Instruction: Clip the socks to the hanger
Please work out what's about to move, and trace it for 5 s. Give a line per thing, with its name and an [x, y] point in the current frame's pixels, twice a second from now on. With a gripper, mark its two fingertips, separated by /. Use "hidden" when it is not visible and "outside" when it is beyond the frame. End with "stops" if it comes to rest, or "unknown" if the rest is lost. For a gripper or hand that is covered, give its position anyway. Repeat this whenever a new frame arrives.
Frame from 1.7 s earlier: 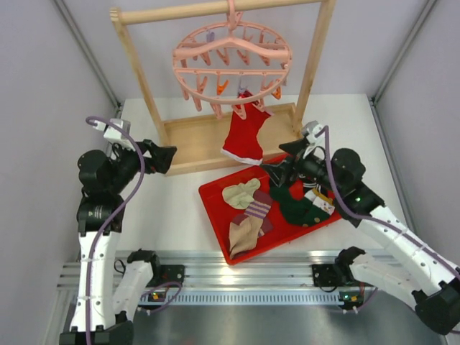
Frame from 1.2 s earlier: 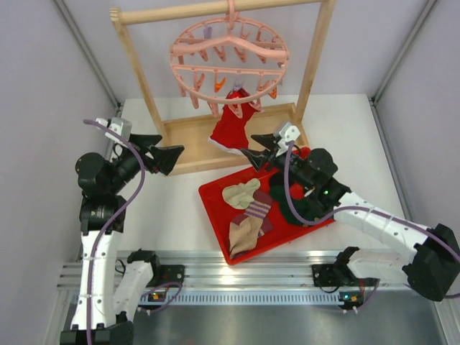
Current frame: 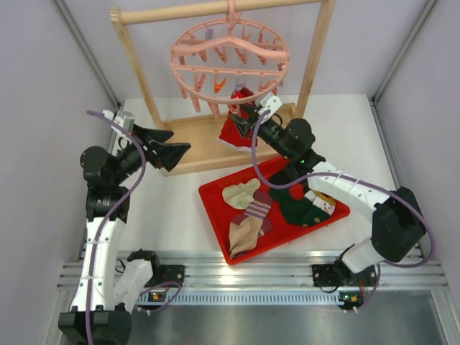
red sock with white trim: [239, 124] [238, 128] [238, 129] [237, 129] [235, 131] [233, 132] [239, 125] [238, 126] [241, 127] stops
robot's left gripper: [173, 132]/[189, 143] [198, 127]/[211, 135] [213, 120]/[224, 121] [222, 115]/[234, 112] [225, 112]/[238, 109] [232, 107]/[242, 105] [236, 105]/[238, 105] stops
robot's right gripper: [230, 114]/[239, 105] [231, 107]/[234, 105] [230, 115]/[233, 113] [228, 116]/[231, 114] [228, 116]/[231, 114] [229, 117]/[231, 114] [229, 119]/[235, 114] [244, 153]/[260, 137] [270, 198]/[277, 186] [261, 206]/[269, 195] [257, 205]/[265, 195]

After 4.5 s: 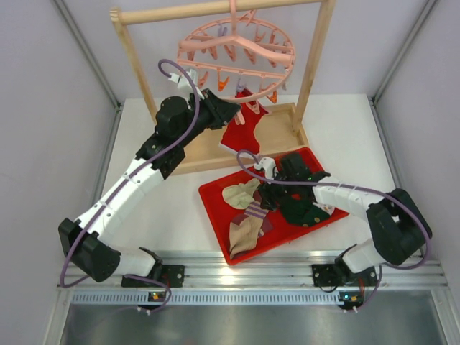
pink round clip hanger: [236, 60] [236, 60] [236, 60] [237, 59] [241, 59] [244, 60] stops
tan sock with purple stripes: [251, 222] [251, 222] [252, 221] [254, 216] [257, 198] [255, 182] [250, 172] [246, 165] [245, 162] [247, 155] [246, 158]
robot's left gripper: [237, 106]/[239, 106] [236, 107]/[239, 106] [236, 107]/[239, 106] [236, 109]/[239, 108] [240, 110]/[242, 110] [242, 111]/[244, 110] [244, 112]/[245, 111] stops
robot's right gripper: [261, 206]/[269, 195] [257, 205]/[265, 195] [259, 196]/[260, 195] [264, 193]/[265, 192] [267, 175]/[267, 174] [258, 153]/[258, 153] [254, 143]/[254, 142] [251, 139]/[251, 139] [250, 136]/[251, 135] [252, 130]/[252, 129] [251, 131]/[251, 130]

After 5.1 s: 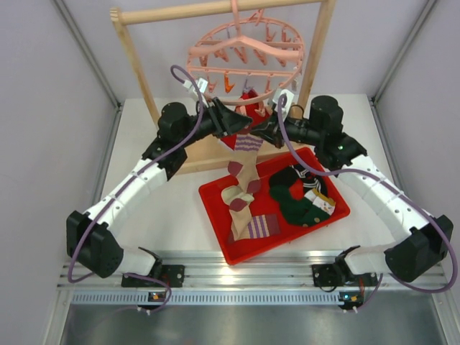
pink round clip hanger: [246, 61] [238, 62] [235, 61] [234, 60] [237, 60] stops
red sock with white trim: [241, 123] [240, 121] [252, 124] [236, 120] [242, 125] [234, 123] [235, 124] [245, 125] stops
tan sock with purple stripes: [246, 160] [242, 157] [243, 148] [241, 146] [235, 149] [234, 149] [233, 150] [232, 151] [230, 153] stops
robot's left gripper: [245, 120]/[252, 119] [239, 121]/[245, 119] [234, 117]/[238, 115] [224, 111]/[227, 110] [222, 111]/[225, 109] [220, 110]/[223, 109] [221, 110]/[223, 108] [216, 111]/[220, 113] [234, 116]/[242, 120] [239, 116]/[246, 118] [243, 113]/[249, 114]
robot's right gripper: [251, 130]/[251, 129] [248, 127]/[249, 127] [247, 132]/[252, 122] [266, 123]/[275, 111] [249, 120]/[256, 107] [244, 118]/[251, 106] [241, 118]/[245, 111] [240, 117]/[243, 113] [240, 121]/[243, 118] stops

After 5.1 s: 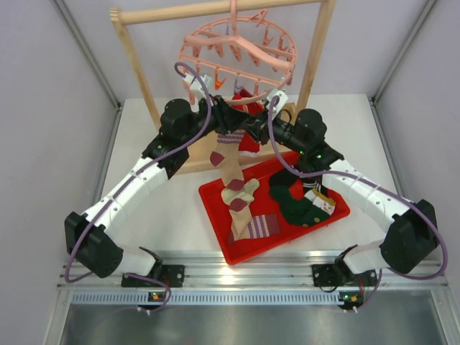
pink round clip hanger: [238, 60] [236, 58] [238, 56] [238, 55] [237, 54] [233, 53] [237, 54] stops
red sock with white trim: [246, 124] [230, 123] [242, 122] [240, 120] [237, 118] [230, 117] [234, 120] [241, 119] [237, 118] [241, 118] [235, 116]
robot's left gripper: [244, 113]/[249, 114] [236, 108]/[238, 108] [237, 109]/[238, 109] [236, 108]/[237, 108] [232, 115]/[238, 113] [224, 110]/[237, 109] [223, 108]/[239, 107] [227, 107]/[240, 105] [230, 106]/[243, 103] [234, 107]/[240, 105] [234, 105]/[240, 104]
robot's right gripper: [239, 123]/[242, 119] [239, 132]/[245, 121] [232, 131]/[234, 125] [233, 124]/[234, 123] [236, 121]/[237, 120] [235, 120]/[237, 119] [232, 121]/[234, 120] [234, 121]/[236, 119] [235, 120]/[237, 119] [235, 120]/[237, 119] [236, 137]/[250, 125]

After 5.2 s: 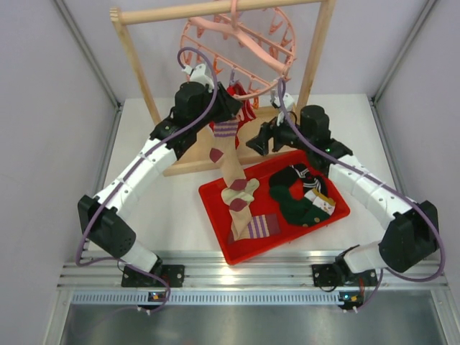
tan sock with purple stripes: [249, 223] [249, 223] [249, 223] [249, 223] [250, 221] [253, 220] [256, 220] [258, 218] [258, 208] [257, 198] [268, 166]
robot's right gripper: [246, 143]/[259, 132] [240, 206]/[244, 195] [259, 230]/[262, 218] [266, 232]/[268, 219] [270, 207]/[269, 206] [271, 204]/[262, 195] [274, 166]/[276, 155] [262, 200]/[268, 194] [264, 213]/[269, 208] [265, 183]/[265, 183] [278, 141]/[279, 141]

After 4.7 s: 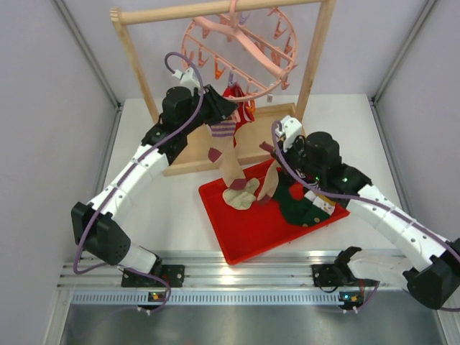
tan sock with purple stripes: [270, 175] [267, 157] [259, 155] [253, 149] [251, 145] [250, 143] stops
robot's right gripper: [272, 152]/[273, 152] [276, 133]/[277, 132] [263, 128]/[264, 127] [259, 130]/[260, 130] [257, 122]/[257, 122] [254, 122]/[255, 122] [258, 116]/[259, 115] [257, 117]/[258, 117] [262, 119]/[262, 119] [259, 119]/[260, 119] [258, 117]/[259, 117]

